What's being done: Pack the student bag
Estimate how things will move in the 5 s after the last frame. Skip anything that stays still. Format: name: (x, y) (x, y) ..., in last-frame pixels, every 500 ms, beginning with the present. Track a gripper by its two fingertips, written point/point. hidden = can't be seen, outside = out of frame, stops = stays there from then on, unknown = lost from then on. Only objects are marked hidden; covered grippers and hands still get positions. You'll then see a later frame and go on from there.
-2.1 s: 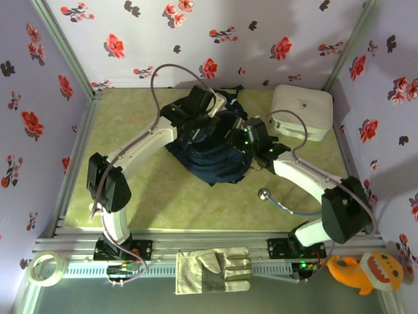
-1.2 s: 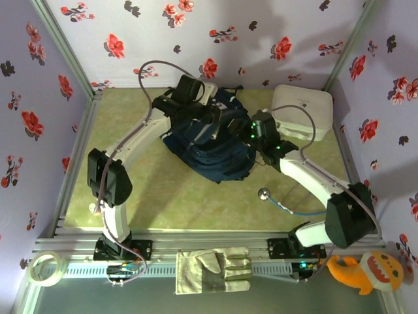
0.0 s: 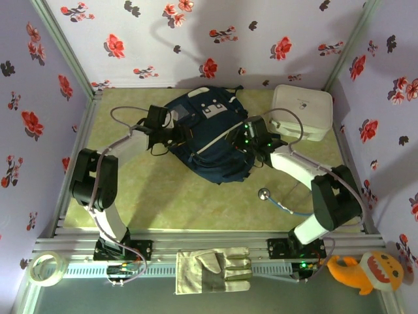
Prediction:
navy blue backpack: (209, 133) (203, 129) (201, 128) (206, 127) (206, 127) (207, 127) (207, 127) (207, 127) (207, 127) (198, 128) (188, 130)
robot's left gripper: (187, 139)/(191, 136) (187, 137)/(187, 137) (183, 134)/(183, 134) (192, 133)/(192, 133) (194, 132)/(194, 132) (194, 132)/(194, 132) (194, 132)/(194, 132) (193, 133)/(193, 133) (192, 133)/(192, 133) (182, 135)/(184, 131) (157, 143)/(162, 136)
robot's right gripper: (230, 138)/(237, 143) (226, 133)/(231, 135) (230, 129)/(241, 133) (200, 153)/(208, 154) (200, 147)/(206, 148) (204, 147)/(206, 148) (219, 152)/(220, 152) (224, 150)/(228, 151) (228, 149)/(228, 149) (226, 144)/(226, 144) (185, 149)/(185, 149)

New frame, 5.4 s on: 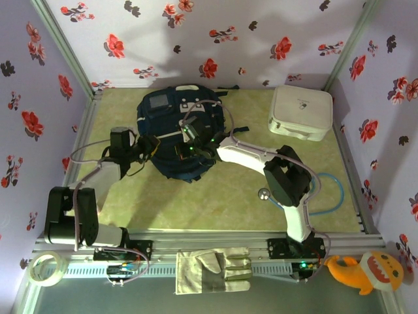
navy blue backpack: (181, 131) (181, 131) (189, 132) (195, 132) (197, 132) (198, 131) (199, 129) stops
robot's left gripper: (156, 146)/(159, 141) (158, 146)/(158, 146) (159, 145)/(159, 145) (151, 140)/(157, 133) (164, 147)/(167, 142) (166, 144)/(166, 144) (167, 142)/(167, 142) (144, 128)/(155, 118) (99, 158)/(121, 147) (104, 152)/(128, 145) (114, 148)/(137, 146)
robot's right gripper: (179, 150)/(179, 150) (198, 146)/(198, 146) (215, 150)/(216, 150) (205, 161)/(205, 161) (202, 160)/(203, 160) (218, 152)/(218, 152) (223, 136)/(223, 136) (233, 120)/(257, 121) (293, 142)/(316, 152) (287, 147)/(310, 153) (282, 145)/(304, 150)

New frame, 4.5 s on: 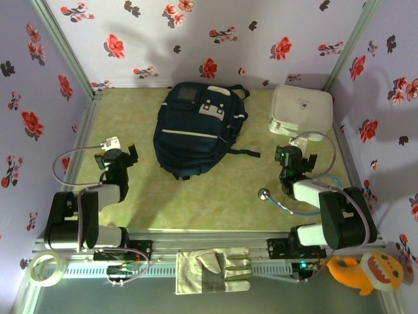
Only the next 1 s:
robot's left gripper: (104, 152)/(127, 145) (114, 148)/(136, 146) (114, 146)/(137, 144)

